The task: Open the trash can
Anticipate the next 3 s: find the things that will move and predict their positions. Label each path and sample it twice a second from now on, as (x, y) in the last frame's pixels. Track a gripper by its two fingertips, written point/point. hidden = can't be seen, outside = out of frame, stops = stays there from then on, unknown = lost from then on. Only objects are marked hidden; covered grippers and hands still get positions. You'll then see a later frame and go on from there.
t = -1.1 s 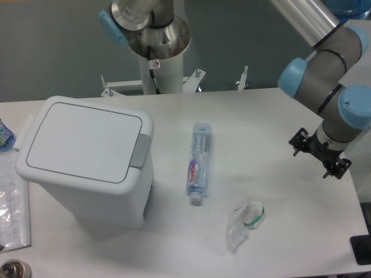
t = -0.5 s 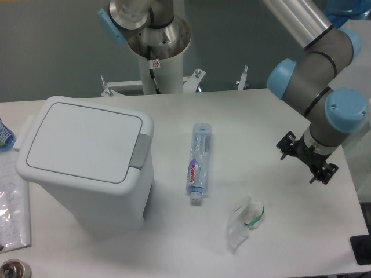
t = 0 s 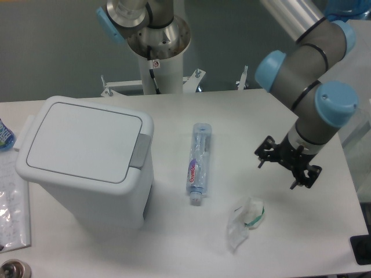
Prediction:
white trash can lid: (85, 142) (85, 142) (85, 142) (85, 142) (85, 142) (78, 137) (47, 113)
gripper: (292, 185)/(263, 166) (279, 184)/(245, 166) (254, 184)/(214, 166) (207, 173)/(167, 152) (190, 174)/(152, 153) (184, 175)/(146, 155) (182, 179)/(145, 158)

